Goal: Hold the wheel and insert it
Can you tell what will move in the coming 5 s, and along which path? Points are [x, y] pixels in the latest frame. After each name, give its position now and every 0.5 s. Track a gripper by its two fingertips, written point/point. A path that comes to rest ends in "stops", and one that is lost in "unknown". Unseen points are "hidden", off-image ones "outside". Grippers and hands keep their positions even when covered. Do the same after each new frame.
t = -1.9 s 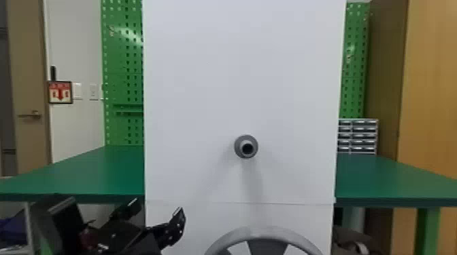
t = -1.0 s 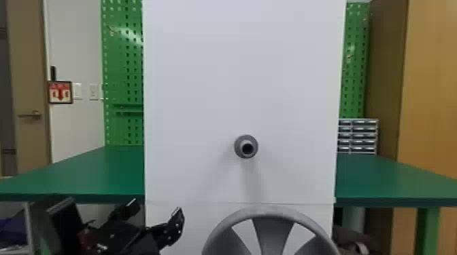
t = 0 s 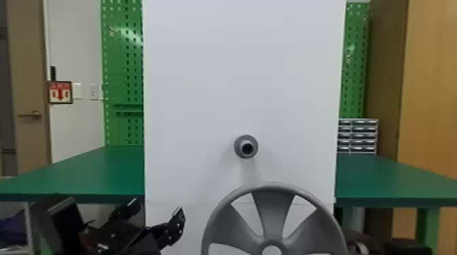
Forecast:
gray five-spoke wheel: [273, 253] [274, 241] [274, 228] [271, 213] [267, 200] [263, 189] [262, 183] [262, 168] [257, 161] [253, 155] [251, 151]
robot's right gripper: outside [331, 241]/[337, 241] [329, 228]/[334, 227] [326, 212]/[331, 212] [322, 199]/[327, 199] [319, 186]/[324, 185] [318, 180]/[323, 180] [319, 167]/[324, 166] [313, 158]/[318, 158] [310, 154]/[315, 154] [309, 149]/[315, 148]

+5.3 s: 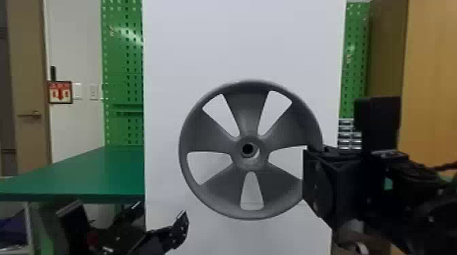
robot's right gripper: [308, 148]/[313, 148] [306, 150]/[311, 149] [304, 146]/[309, 145] [305, 144]/[310, 144] [306, 144]/[311, 144] [305, 144]/[310, 144] [306, 148]/[311, 147] [305, 147]/[310, 147] [300, 147]/[304, 147] [298, 146]/[303, 145] [298, 150]/[302, 149]

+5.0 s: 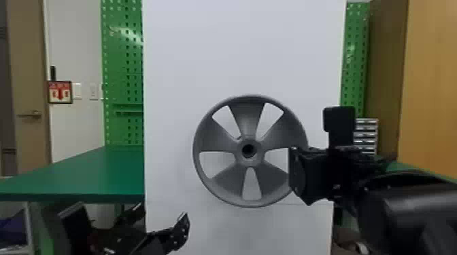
robot's right gripper: [298, 150]/[302, 149] [297, 151]/[302, 151] [297, 148]/[301, 147] [295, 148]/[300, 148] [295, 147]/[299, 147] [297, 148]/[301, 147] [301, 148]/[306, 148] [305, 149]/[309, 149] [305, 149]/[309, 148] [294, 150]/[318, 149] [291, 153]/[326, 152]

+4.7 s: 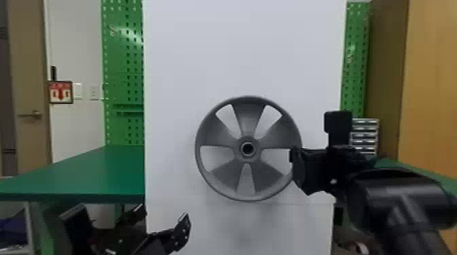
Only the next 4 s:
robot's left gripper: [150, 201]/[190, 209] [149, 202]/[189, 210] [149, 204]/[188, 211] [145, 204]/[185, 211] [140, 203]/[179, 209] stops
robot's right gripper: [292, 151]/[323, 150] [291, 154]/[325, 152] [285, 151]/[321, 150] [289, 162]/[328, 161] [301, 206]/[343, 205] [317, 238]/[363, 237] outside outside outside

